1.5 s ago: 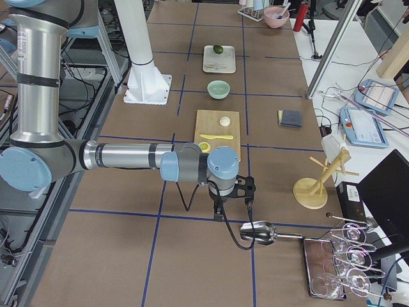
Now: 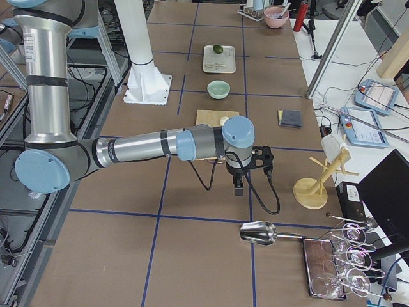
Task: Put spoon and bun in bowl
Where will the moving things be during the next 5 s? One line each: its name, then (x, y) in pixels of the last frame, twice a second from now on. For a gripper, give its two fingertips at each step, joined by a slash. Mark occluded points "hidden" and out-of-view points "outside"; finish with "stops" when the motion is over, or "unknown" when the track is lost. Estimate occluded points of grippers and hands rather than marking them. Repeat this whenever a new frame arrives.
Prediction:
white spoon: (216, 67) (216, 67) (216, 67) (216, 67) (216, 67) (216, 67) (216, 67) (218, 63) (221, 57) (223, 57) (224, 61)
robot's left gripper: (244, 4)/(241, 9) (237, 25)/(236, 30) (225, 46)/(226, 52) (222, 57)/(223, 63) (221, 61)/(222, 67) (220, 63)/(220, 68) (219, 65)/(220, 68) (219, 65)/(220, 66) (223, 58)/(223, 59) (227, 56)/(228, 57) (228, 62)/(229, 63)
robot's right gripper: (237, 169)/(238, 191) (238, 161)/(239, 183) (241, 149)/(241, 169) (244, 133)/(242, 152) (245, 124)/(243, 142) (245, 118)/(243, 136) (244, 114)/(242, 131) (243, 108)/(240, 123) (236, 107)/(233, 121) (228, 109)/(226, 122) (225, 112)/(224, 124)

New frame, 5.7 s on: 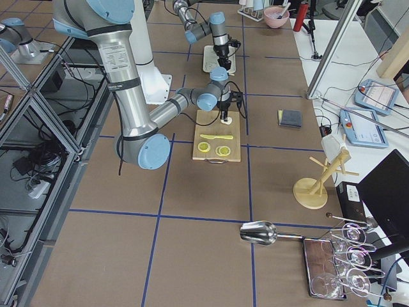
white bun: (226, 120) (228, 117) (230, 114) (229, 108) (225, 99) (222, 90) (220, 87) (219, 89) (218, 92) hidden hidden
robot's left gripper: (226, 77)/(227, 77) (229, 82)/(230, 83) (230, 82)/(233, 83) (229, 67)/(235, 68) (237, 45)/(240, 49) (246, 26)/(248, 32) (248, 19)/(249, 26) (250, 9)/(250, 16) (248, 2)/(247, 9) (243, 0)/(241, 7) outside/(237, 2)
robot's right gripper: (226, 119)/(226, 121) (229, 118)/(228, 119) (229, 115)/(229, 117) (231, 102)/(231, 103) (226, 87)/(226, 88) (221, 84)/(221, 86) (220, 79)/(220, 88) (219, 74)/(219, 86) (223, 64)/(222, 77) (232, 78)/(232, 92) (236, 110)/(239, 125)

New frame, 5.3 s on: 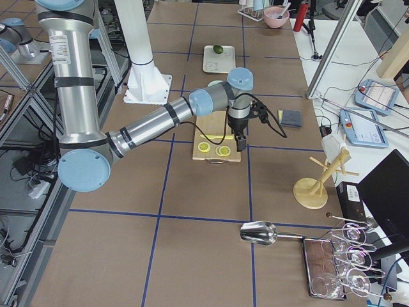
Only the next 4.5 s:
robot's right gripper: (234, 135)/(239, 151) (228, 167)/(233, 188) (223, 187)/(226, 210) (223, 191)/(224, 215) (222, 194)/(223, 217) (223, 193)/(224, 217) (224, 193)/(224, 216) stops

